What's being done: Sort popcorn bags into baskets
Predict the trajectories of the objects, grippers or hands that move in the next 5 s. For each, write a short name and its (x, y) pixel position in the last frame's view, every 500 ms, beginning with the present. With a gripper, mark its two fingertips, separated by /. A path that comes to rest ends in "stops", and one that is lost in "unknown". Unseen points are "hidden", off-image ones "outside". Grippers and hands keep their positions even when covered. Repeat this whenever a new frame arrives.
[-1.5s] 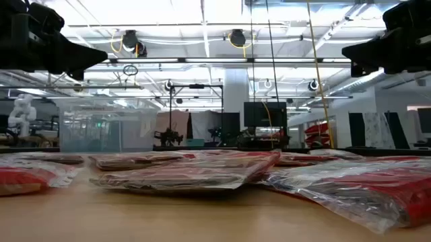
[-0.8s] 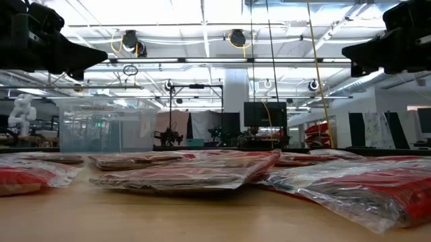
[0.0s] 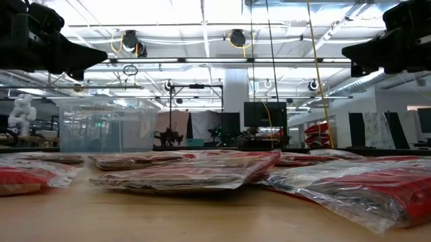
robot's left gripper: (107, 56)/(105, 54) (107, 56)/(105, 54) (107, 56)/(105, 54) (107, 56)/(105, 54) (107, 56)/(106, 55) (107, 56)/(106, 54) (108, 46)/(107, 44) outside outside outside (140, 16)/(141, 13)
robot's right gripper: (345, 57)/(345, 57) (345, 57)/(345, 57) (345, 57)/(345, 57) (345, 57)/(345, 57) (345, 57)/(345, 57) (345, 57)/(345, 57) (345, 57)/(345, 57) (345, 58)/(345, 58) (345, 57)/(345, 57) (345, 56)/(345, 56) (341, 45)/(341, 45)

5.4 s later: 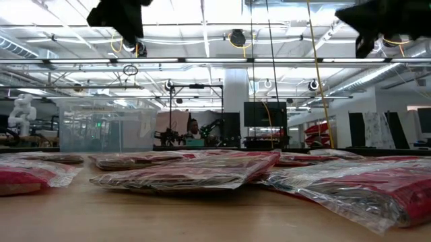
red plastic-wrapped popcorn bag: (139, 161) (139, 161) (140, 161) (144, 160) (162, 155) (179, 150) (193, 146) (207, 141) (204, 116) (198, 86) (200, 47)
red popcorn bag with nutrition label: (189, 171) (189, 171) (189, 171) (189, 171) (193, 171) (197, 170) (206, 169) (211, 169) stops
robot's left gripper: (134, 46)/(141, 40) (117, 87)/(130, 83) (93, 139)/(103, 140) (97, 162)/(91, 162) (112, 165)/(111, 165) (147, 139)/(147, 139) (157, 134)/(157, 134) (169, 126)/(169, 126) (178, 115)/(178, 115) (160, 68)/(165, 56) (144, 18)/(146, 4)
robot's right gripper: (333, 15)/(333, 15) outside outside outside outside (270, 20)/(270, 20) (243, 72)/(248, 85) (215, 104)/(227, 131) (215, 118)/(217, 124) (210, 85)/(211, 86) (221, 34)/(222, 36)

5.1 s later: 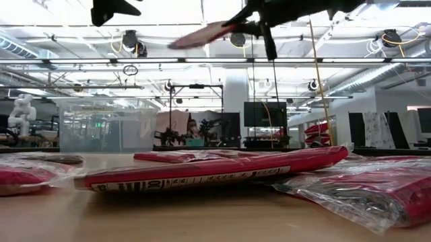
red plastic-wrapped popcorn bag: (203, 36) hidden hidden hidden hidden hidden (174, 1) (157, 28) (127, 69) (122, 96) (117, 119)
robot's left gripper: (142, 14)/outside outside outside outside outside outside outside (142, 25)/(143, 24) (110, 60)/(110, 59) (117, 89)/(117, 88) (116, 100)/(118, 99)
robot's right gripper: (225, 27)/(226, 29) outside outside outside outside outside outside/(242, 10) (260, 17)/(265, 25) (271, 27)/(274, 36) stops

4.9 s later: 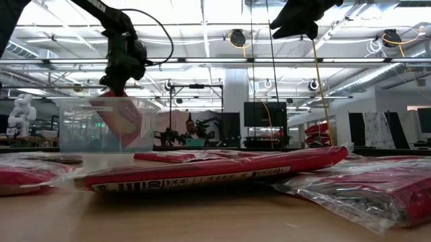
red plastic-wrapped popcorn bag: (118, 118) (112, 124) (110, 126) (109, 141) (108, 151) stops
red plastic-wrapped popcorn bag: hidden hidden hidden hidden hidden hidden hidden hidden (256, 157) (243, 157) (242, 157)
robot's left gripper: (117, 100)/(119, 98) (107, 108)/(110, 107) (105, 108)/(108, 108) (105, 99)/(113, 102) (123, 82)/(133, 80) (155, 41)/(159, 36) (163, 26)/(167, 18) (177, 28)/(181, 16) (167, 57)/(171, 47) (166, 63)/(170, 53) (169, 62)/(175, 53)
robot's right gripper: (272, 28)/(274, 37) (271, 27)/(273, 36) (271, 27)/(273, 36) (271, 28)/(274, 36) (271, 30)/(275, 39) (290, 56)/(299, 66) (305, 96)/(320, 102) (311, 124)/(333, 132) (279, 141)/(304, 159) (257, 100)/(278, 119) (261, 109)/(273, 122)

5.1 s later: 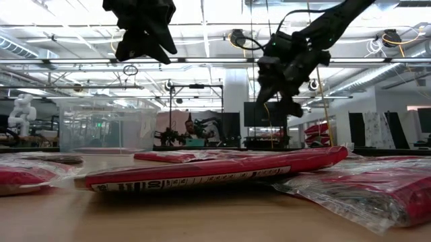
red plastic-wrapped popcorn bag: (242, 157) (242, 157) (242, 157) (241, 157) (239, 151) (234, 147) (234, 145) (233, 140) (231, 130) (230, 120) (217, 99)
robot's left gripper: (169, 62)/(175, 53) (168, 63)/(175, 53) (169, 65)/(176, 56) (174, 71)/(181, 63) (213, 104)/(226, 89) (220, 134)/(238, 118) (214, 128)/(229, 113) (215, 135)/(227, 114) (226, 139)/(236, 116) (232, 116)/(233, 113) (210, 70)/(210, 67)
robot's right gripper: (256, 108)/(265, 121) (263, 143)/(270, 153) (270, 145)/(272, 153) (276, 158)/(276, 158) (263, 139)/(263, 139) (258, 126)/(258, 126) (258, 125)/(258, 125) (254, 122)/(254, 122) (249, 117)/(249, 117) (248, 108)/(248, 109) (248, 29)/(250, 48)

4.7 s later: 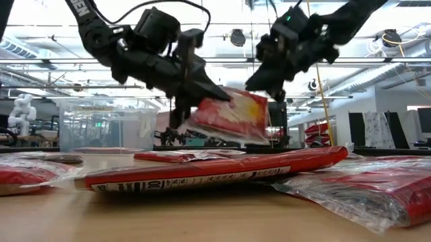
red plastic-wrapped popcorn bag: (229, 116) (210, 89) (190, 62) (178, 44) (184, 32) (196, 9) (199, 4) (202, 3) (197, 6) (168, 34) (135, 74)
robot's left gripper: (227, 99)/(228, 96) (202, 48)/(202, 46) (187, 39)/(187, 37) (185, 34)/(184, 30) (167, 17)/outside outside outside outside outside (153, 29)/(153, 28) (124, 64)/(125, 63)
robot's right gripper: (248, 82)/(248, 87) (238, 7)/(240, 30) (213, 10)/(215, 34) (199, 35)/(201, 44) (203, 28)/(203, 29) (210, 7)/(210, 9) outside/(210, 1) (214, 1)/(213, 2) (221, 12)/(222, 22) (238, 39)/(241, 48) (238, 39)/(241, 49)

